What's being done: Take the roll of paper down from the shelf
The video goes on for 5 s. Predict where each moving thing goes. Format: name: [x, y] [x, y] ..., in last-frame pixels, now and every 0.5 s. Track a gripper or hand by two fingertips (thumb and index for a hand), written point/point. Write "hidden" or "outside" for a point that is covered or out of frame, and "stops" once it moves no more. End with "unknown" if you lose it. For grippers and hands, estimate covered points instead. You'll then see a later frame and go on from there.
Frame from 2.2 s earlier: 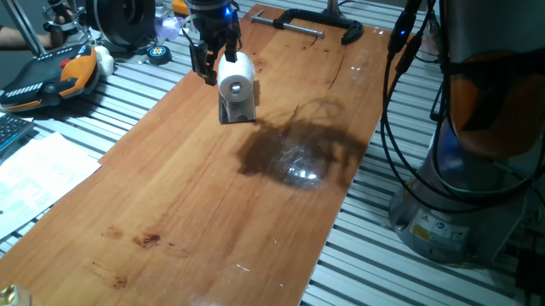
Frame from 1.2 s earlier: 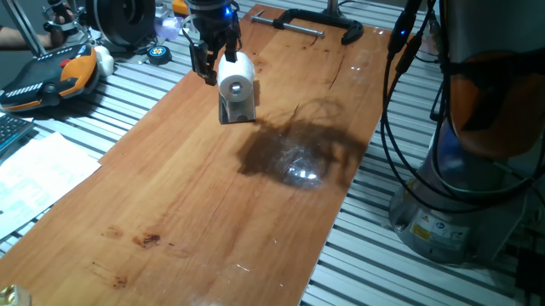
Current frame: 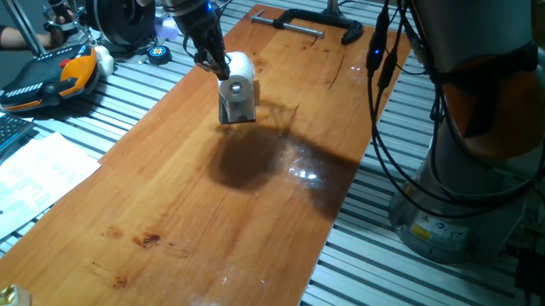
operator's hand: [61, 21]/[69, 13] [62, 20]/[69, 10] [53, 15]/[61, 5] [44, 11]/[51, 3] [39, 10]/[44, 3] [40, 8]/[46, 2] [47, 7]/[54, 2] [51, 6]/[58, 2] [50, 6]/[57, 2] [46, 7]/[53, 2] [37, 9]/[43, 3]
gripper: [224, 82]/[226, 78] [225, 80]/[225, 80] [225, 80]/[225, 80] [225, 80]/[225, 80] [225, 80]/[225, 80] [224, 72]/[224, 72] [227, 65]/[227, 65] [232, 64]/[232, 64] [229, 65]/[229, 65] stops

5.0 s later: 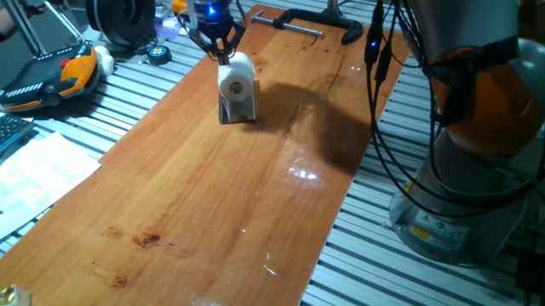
white paper roll: [236, 77] [236, 77] [236, 77] [236, 77] [235, 77] [235, 77] [234, 77] [235, 78] [234, 80] [230, 83] [227, 87]
operator's hand: [37, 9]/[43, 3] [38, 9]/[44, 3] [40, 10]/[47, 5] [44, 14]/[51, 8] [46, 15]/[54, 10] [48, 15]/[56, 12] [49, 15]/[58, 14] [49, 15]/[58, 14] [48, 14]/[56, 12] [43, 11]/[51, 8] [39, 9]/[46, 5]
gripper: [225, 66]/[225, 66] [224, 66]/[229, 65] [219, 64]/[238, 63] [214, 66]/[244, 64] [216, 66]/[246, 65] [217, 68]/[247, 67] [221, 73]/[248, 72] [226, 76]/[244, 75] [225, 74]/[243, 73] [221, 75]/[239, 74] [217, 81]/[236, 80]

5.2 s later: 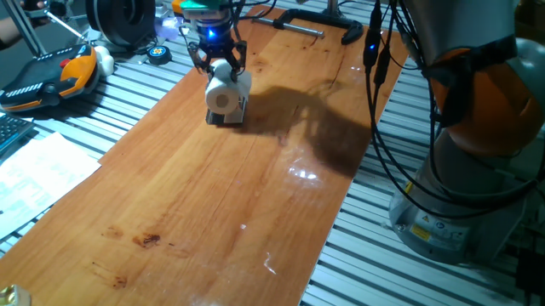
white paper roll: [226, 88] [224, 97] [224, 103] [224, 105] [224, 105] [224, 105] [222, 108] [215, 111] [208, 123] [205, 137] [209, 139]
operator's hand: [37, 9]/[43, 3] [36, 12]/[42, 7] [36, 15]/[42, 9] [37, 15]/[43, 9] [37, 15]/[43, 9] [40, 12]/[48, 7] [44, 10]/[52, 7] [40, 11]/[47, 9] [37, 15]/[44, 14] stops
gripper: [215, 83]/[234, 82] [212, 93]/[232, 94] [213, 98]/[232, 98] [214, 100]/[233, 101] [214, 99]/[233, 101] [214, 99]/[233, 100] [214, 100]/[233, 100] [208, 104]/[227, 105] [198, 118]/[218, 119] [196, 130]/[214, 132] [194, 130]/[215, 131]

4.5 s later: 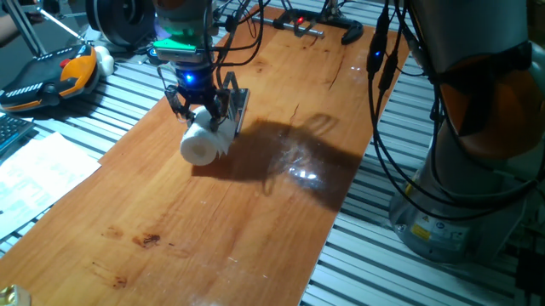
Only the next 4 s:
white paper roll: [205, 137] [209, 139] [224, 141] stops
operator's hand: [37, 18]/[44, 18] [37, 18]/[44, 18] [36, 15]/[43, 15] [33, 10]/[40, 9] [28, 5]/[35, 3] outside outside outside outside
gripper: [196, 130]/[214, 132] [194, 130]/[215, 131] [189, 127]/[220, 128] [188, 114]/[223, 110] [189, 99]/[222, 92] [199, 94]/[219, 89] [208, 85]/[212, 84] [211, 81]/[211, 81] [211, 82]/[211, 82]

